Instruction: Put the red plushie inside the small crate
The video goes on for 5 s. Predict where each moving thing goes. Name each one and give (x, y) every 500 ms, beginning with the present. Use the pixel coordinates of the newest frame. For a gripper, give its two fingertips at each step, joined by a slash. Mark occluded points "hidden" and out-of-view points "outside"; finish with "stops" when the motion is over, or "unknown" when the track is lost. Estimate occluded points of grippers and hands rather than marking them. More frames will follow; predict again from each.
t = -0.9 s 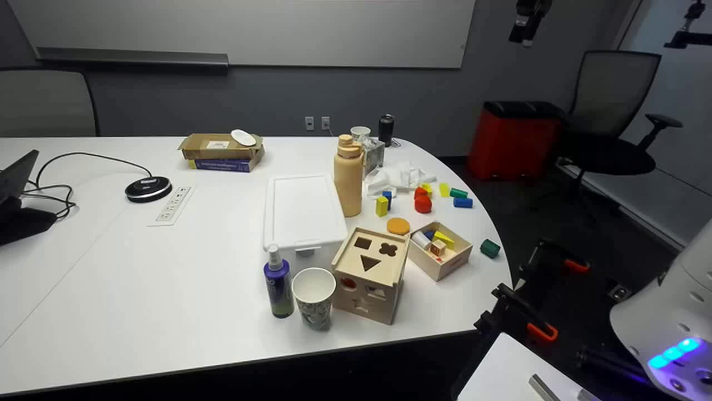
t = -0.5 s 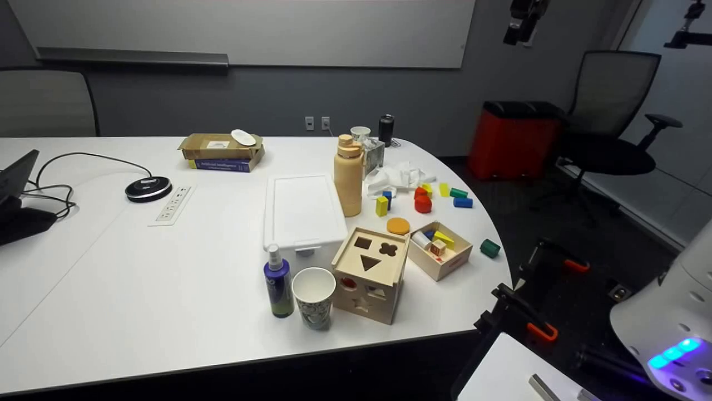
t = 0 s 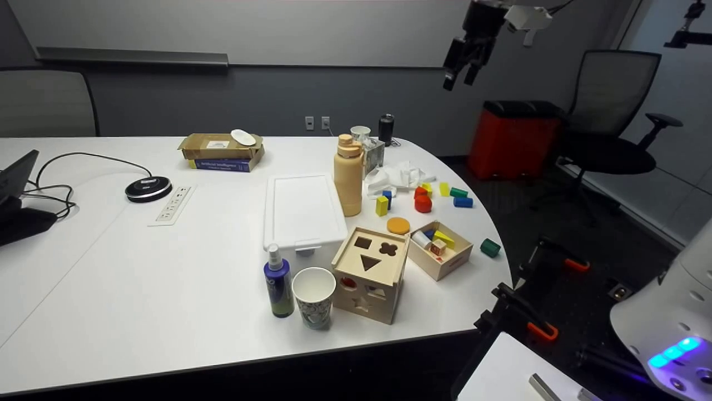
red plushie: (423, 205) (423, 205) (423, 205) (423, 205) (424, 205) (424, 205) (425, 203) (426, 201) (436, 202) (467, 210) (459, 224)
gripper: (467, 84)/(448, 89) (450, 137)/(431, 143) (436, 174)/(416, 181) (426, 193)/(407, 202) (437, 194)/(419, 203) (436, 198)/(419, 207) (432, 203)/(422, 208) (429, 203)/(422, 207) (441, 198)/(434, 203) (473, 209)/(468, 216) (468, 224)/(464, 232)

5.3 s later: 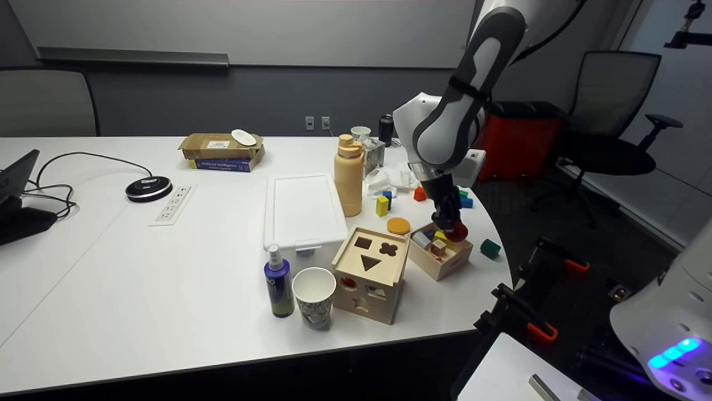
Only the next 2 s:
red plushie: (455, 232) (445, 245) (448, 251) stops
gripper: (458, 228)/(455, 236) (452, 237)/(448, 246) (449, 229)/(441, 250) (447, 205)/(437, 226) (439, 169)/(427, 188)

